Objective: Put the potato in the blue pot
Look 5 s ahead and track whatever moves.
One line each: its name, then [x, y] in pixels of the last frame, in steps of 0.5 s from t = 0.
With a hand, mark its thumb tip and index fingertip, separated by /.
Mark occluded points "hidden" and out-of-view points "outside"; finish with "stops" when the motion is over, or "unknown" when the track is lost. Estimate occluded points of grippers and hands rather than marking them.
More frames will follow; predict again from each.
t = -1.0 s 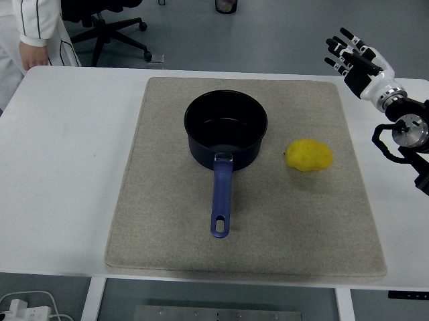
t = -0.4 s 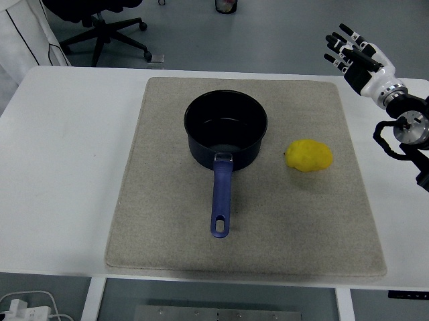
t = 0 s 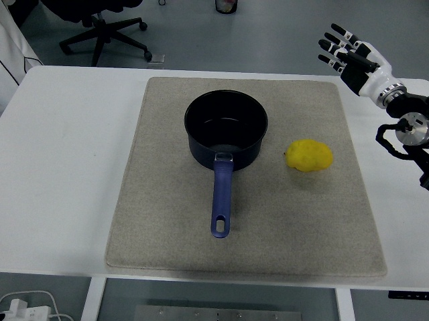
five-fingered robot hand: [320, 42]/[332, 26] [312, 47]/[324, 26] [311, 55]/[320, 26] [312, 82]/[314, 44] [310, 112]/[303, 71] [317, 146]/[298, 105] [321, 164]/[296, 127] [320, 174]/[297, 136] [319, 172]/[302, 138] [318, 169]/[300, 137] [316, 163]/[299, 133]

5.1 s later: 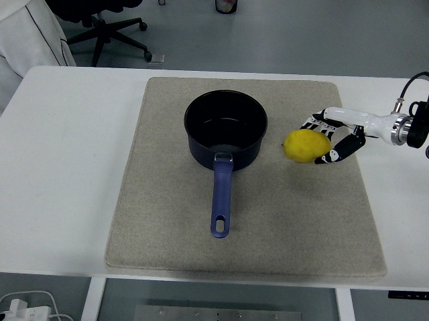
yellow potato: [306, 146] [306, 101] [255, 76] [219, 99] [217, 109] [221, 110] [221, 127] [236, 143] stops
five-fingered robot hand: [316, 161]/[299, 131] [313, 119]/[302, 84] [263, 96]/[251, 57] [236, 113]/[213, 81] [234, 122]/[210, 92] [237, 123]/[215, 92] [230, 124]/[209, 89] [235, 116]/[207, 77] [237, 87]/[216, 45] [255, 55]/[258, 16] [284, 52]/[293, 32]

